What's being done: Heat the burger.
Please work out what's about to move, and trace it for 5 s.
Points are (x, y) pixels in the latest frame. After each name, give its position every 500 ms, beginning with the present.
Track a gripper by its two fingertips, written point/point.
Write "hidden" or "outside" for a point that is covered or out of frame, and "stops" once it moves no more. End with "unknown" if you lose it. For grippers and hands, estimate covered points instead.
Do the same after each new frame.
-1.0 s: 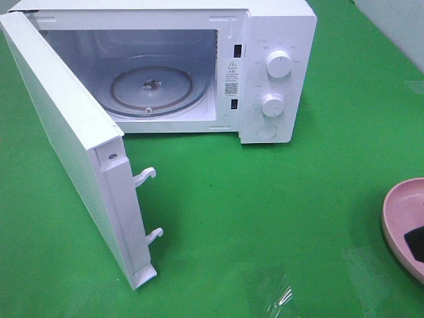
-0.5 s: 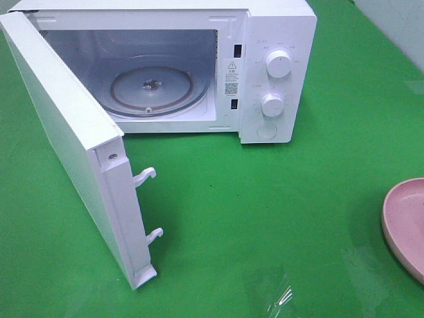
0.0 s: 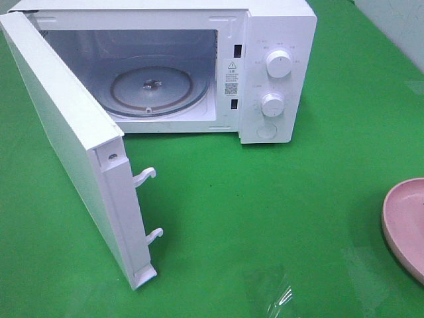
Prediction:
white microwave door: (76, 138) (76, 138) (76, 138) (76, 138) (76, 138) (76, 138) (76, 138) (87, 134) (104, 120) (121, 100) (137, 81)
left gripper: outside outside outside outside outside outside outside (68, 140)/(56, 108) (107, 131)/(93, 102) (173, 116)/(155, 91) (239, 101)/(217, 81)

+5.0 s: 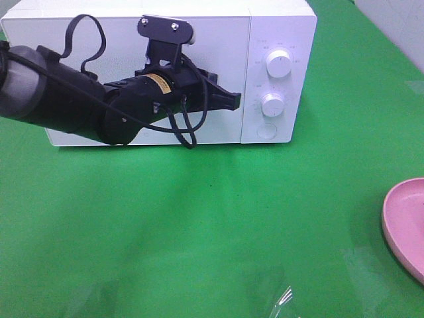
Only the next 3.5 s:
left gripper: (239, 101)/(217, 81) (227, 146)/(217, 120) (196, 184)/(194, 149) (113, 191)/(106, 137) outside outside outside outside

